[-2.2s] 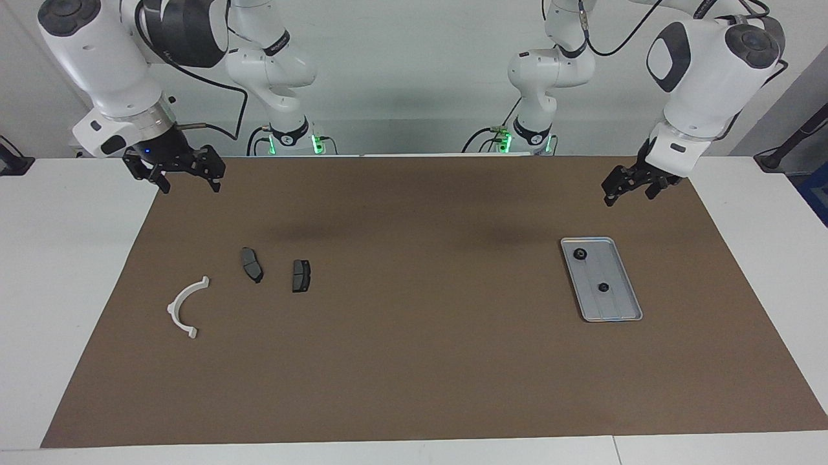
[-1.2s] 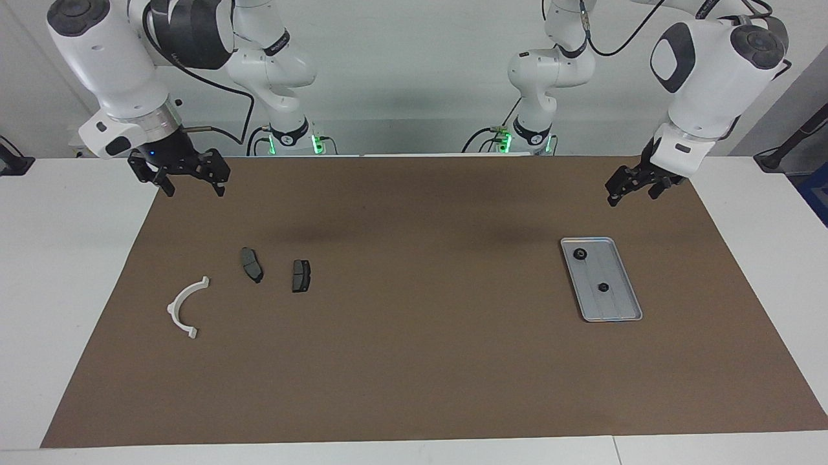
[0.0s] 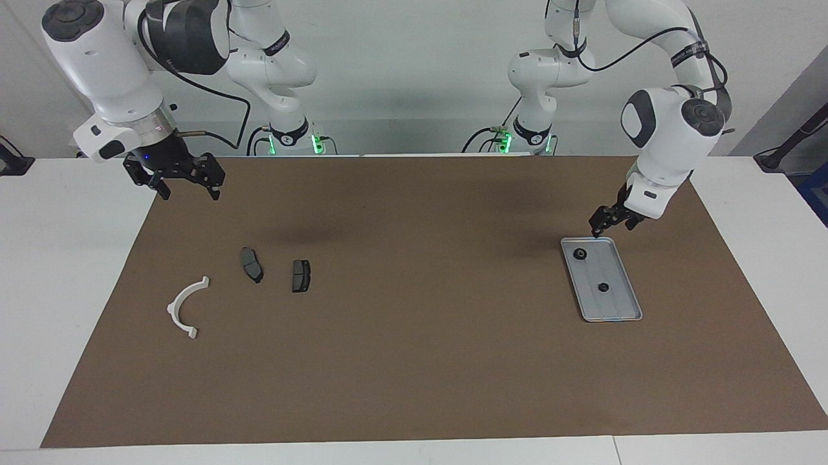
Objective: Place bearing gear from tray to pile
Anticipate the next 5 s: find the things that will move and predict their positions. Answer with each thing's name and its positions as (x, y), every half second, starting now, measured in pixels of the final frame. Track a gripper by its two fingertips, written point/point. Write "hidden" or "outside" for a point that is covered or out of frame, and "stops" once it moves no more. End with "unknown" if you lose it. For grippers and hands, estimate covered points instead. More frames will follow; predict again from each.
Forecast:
larger black bearing gear: (580, 253) (580, 253) (580, 253) (580, 253) (580, 253) (580, 253) (559, 254) (503, 254) (452, 268) (415, 281) (415, 280)
robot's left gripper: (592, 241)/(618, 234) (576, 255)/(598, 248) (575, 257)/(596, 250) (573, 256)/(595, 250) (571, 258)/(591, 251) (575, 257)/(586, 254) (580, 256)/(591, 252) (502, 260)/(513, 254) (427, 276)/(437, 269) (411, 288)/(420, 280) (410, 288)/(419, 280)
robot's right gripper: (167, 196)/(214, 197) (159, 195)/(205, 197) (156, 195)/(202, 196) (156, 196)/(202, 196) (157, 196)/(203, 196) (155, 198)/(202, 199) (155, 199)/(202, 200) (148, 202)/(195, 203) (146, 214)/(192, 215) (150, 221)/(195, 222) (151, 227)/(197, 228)

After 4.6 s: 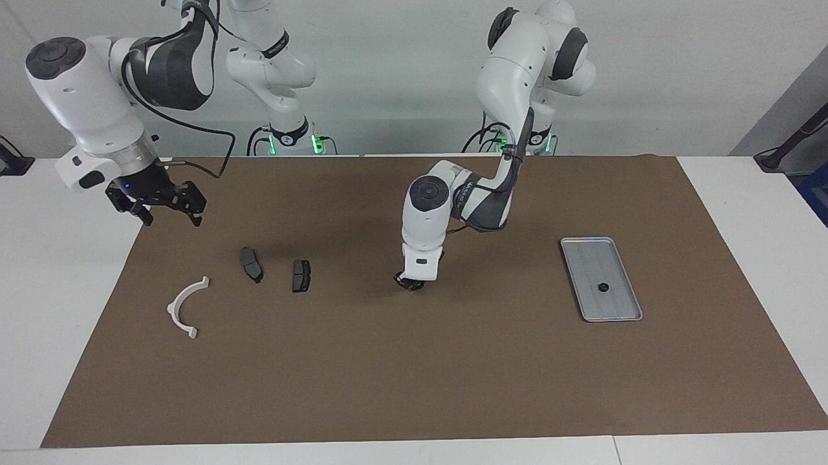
robot's left gripper: (410, 288)/(420, 281) (409, 287)/(418, 280) (407, 287)/(420, 277) (419, 290)/(444, 267) (498, 282)/(526, 264) (579, 272)/(609, 263) (600, 277)/(624, 273) (604, 283)/(625, 280) (599, 287)/(620, 283) stops
robot's right gripper: (151, 224)/(196, 224) (150, 227)/(195, 228) (150, 227)/(196, 228) (150, 232)/(196, 232) (203, 275)/(249, 273) (293, 281)/(335, 279) (333, 270)/(373, 271) (369, 264)/(408, 263) (394, 273)/(430, 271) (396, 280)/(431, 277) (397, 282)/(431, 279)

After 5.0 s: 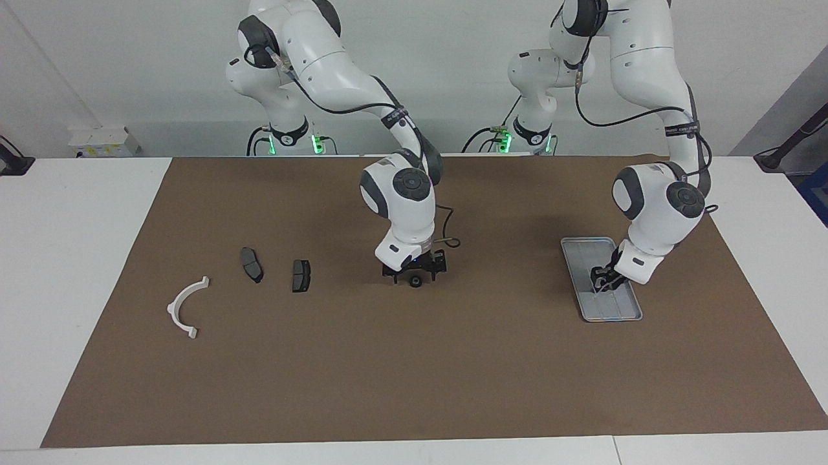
larger black bearing gear: (415, 280) (415, 280) (415, 280) (409, 286) (368, 297) (247, 314) (236, 313) (242, 310) (233, 310) stops
smaller black bearing gear: (603, 287) (602, 287) (594, 287) (537, 283) (494, 277) (416, 266) (406, 267) stops
robot's left gripper: (598, 290)/(615, 287) (602, 290)/(610, 289) (591, 290)/(599, 288) (543, 287)/(550, 283) (472, 275)/(480, 271) (416, 270)/(424, 266) (405, 268)/(413, 264) (399, 271)/(406, 268) (399, 272)/(407, 268) (397, 273)/(408, 267) (412, 279)/(441, 261)
robot's right gripper: (397, 282)/(431, 279) (395, 281)/(428, 280) (405, 281)/(422, 281) (406, 285)/(419, 285) (333, 302)/(348, 301) (246, 314)/(262, 310) (225, 313)/(241, 309) (235, 310)/(250, 307) (229, 311)/(244, 307) (219, 311)/(234, 308) (223, 313)/(237, 309)

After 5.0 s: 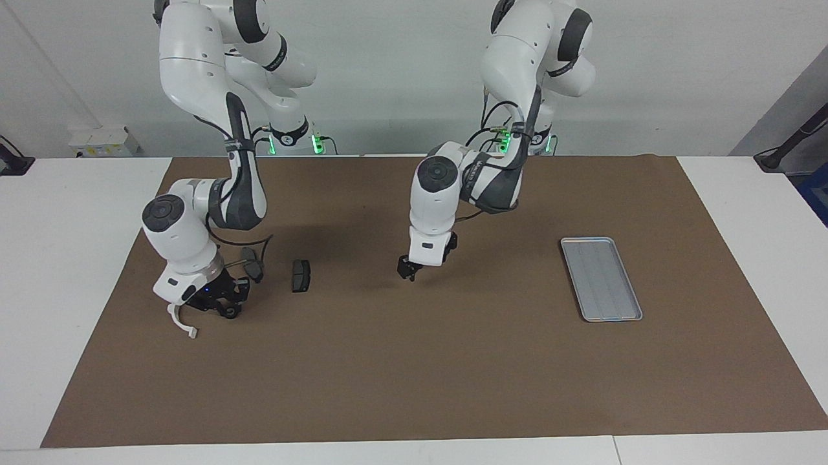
smaller black bearing gear: (404, 267) (404, 267) (404, 267) (404, 267) (404, 267) (404, 267) (404, 267) (404, 267) (404, 267) (394, 273) (316, 292)
robot's left gripper: (413, 279)/(441, 261) (510, 263)/(539, 243) (594, 216)/(627, 201) (611, 193)/(643, 181) (611, 200)/(644, 189) (610, 207)/(643, 196) (613, 206)/(645, 195) (611, 204)/(643, 193) (615, 197)/(649, 187) (621, 193)/(657, 183) (619, 192)/(657, 184)
robot's right gripper: (223, 313)/(237, 309) (221, 312)/(253, 305) (277, 295)/(317, 292) (374, 259)/(412, 258) (402, 262)/(437, 260) (391, 271)/(426, 270) (386, 269)/(420, 268) (389, 268)/(420, 267) (394, 270)/(413, 269) (387, 279)/(395, 278) (287, 303)/(298, 301)

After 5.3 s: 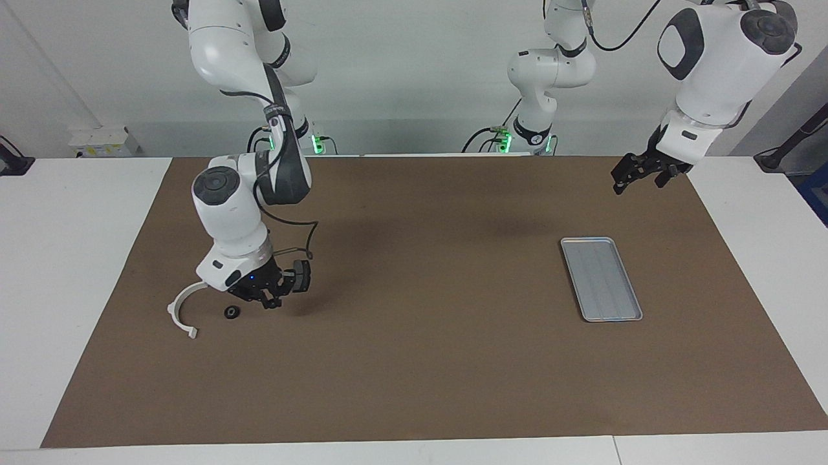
robot's right gripper: (260, 306)/(270, 304) (254, 304)/(264, 302) (251, 306)/(261, 304) (259, 307)/(268, 305) (260, 307)/(269, 305) (243, 309)/(281, 303) (215, 279)/(259, 273) (187, 218)/(236, 214) (171, 184)/(222, 181) (173, 186)/(222, 183) (177, 177)/(224, 175)

